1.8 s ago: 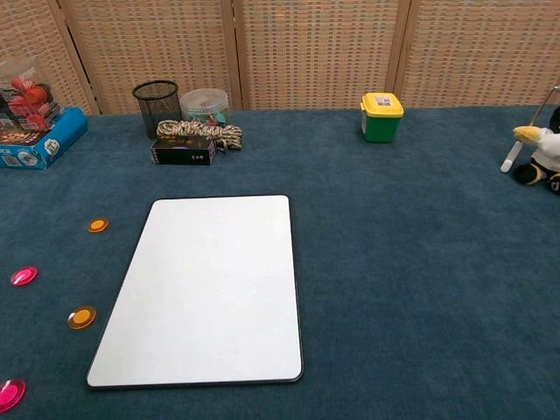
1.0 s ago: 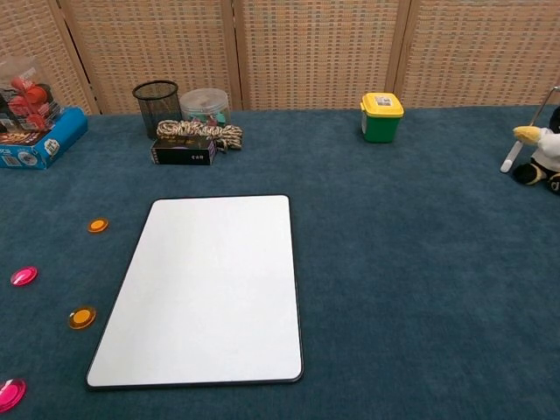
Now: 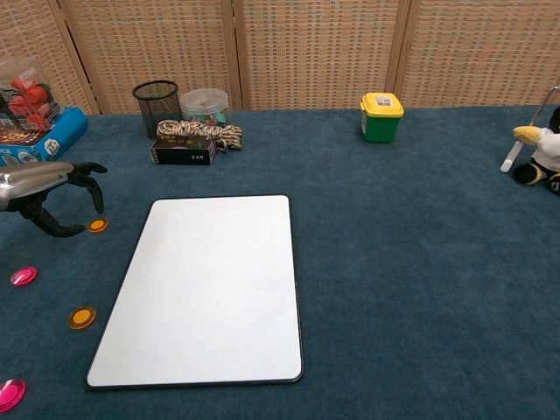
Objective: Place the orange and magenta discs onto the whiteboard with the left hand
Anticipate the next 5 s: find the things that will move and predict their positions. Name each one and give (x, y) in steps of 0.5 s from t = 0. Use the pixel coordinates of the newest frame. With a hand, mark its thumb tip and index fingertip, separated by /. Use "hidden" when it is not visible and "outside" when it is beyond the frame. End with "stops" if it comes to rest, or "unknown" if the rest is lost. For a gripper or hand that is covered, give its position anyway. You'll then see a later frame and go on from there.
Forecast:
orange disc: (98, 226) (98, 226) (98, 226) (120, 199) (176, 220) stops
magenta disc: (24, 276) (24, 276) (24, 276) (24, 276) (24, 276) (24, 276) (24, 276) (24, 276) (22, 277) (54, 240) (139, 212)
left robot hand: (84, 228)/(101, 212) (91, 233)/(108, 217) (95, 234)/(108, 220) (116, 207)/(130, 193) (154, 220)/(183, 171) (68, 254)/(98, 214) (0, 286)/(30, 253) (10, 291)/(36, 260) (15, 290)/(35, 267) (49, 251)/(66, 232) (135, 224)/(150, 206)

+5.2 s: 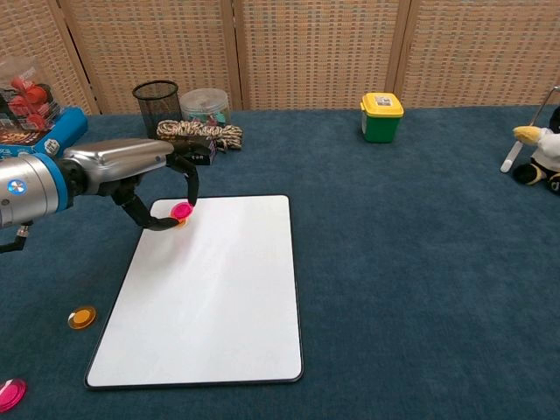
magenta disc: (182, 211) (208, 260) stops
orange disc: (81, 318) (81, 318) (81, 318) (81, 318) (81, 318) (79, 317) (75, 301) (101, 249) (155, 235) (166, 238) (166, 238)
left robot hand: (178, 222)/(193, 206) (185, 244)/(220, 199) (69, 296)/(103, 261) (46, 323)/(82, 286) (63, 332)/(97, 297) (71, 336)/(100, 306) (72, 316)/(91, 295) (98, 261)/(114, 243) (154, 245)/(169, 226) (147, 246)/(176, 214) (84, 272)/(129, 224)

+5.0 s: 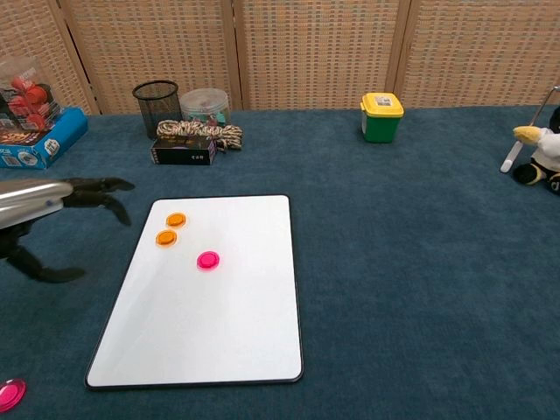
magenta disc: (9, 396) (9, 396) (9, 396) (9, 396) (2, 399) (3, 384) (123, 255) (190, 267) (191, 278) (188, 281) (191, 284)
left robot hand: (84, 272)/(129, 224) (0, 364)/(57, 311) (0, 409)/(37, 355) (0, 417)/(38, 370) (0, 417)/(18, 387) (0, 403)/(18, 374) (116, 268)/(135, 245) (185, 279)/(200, 259) (186, 290)/(200, 270) (184, 293)/(198, 274) (180, 286)/(206, 254)

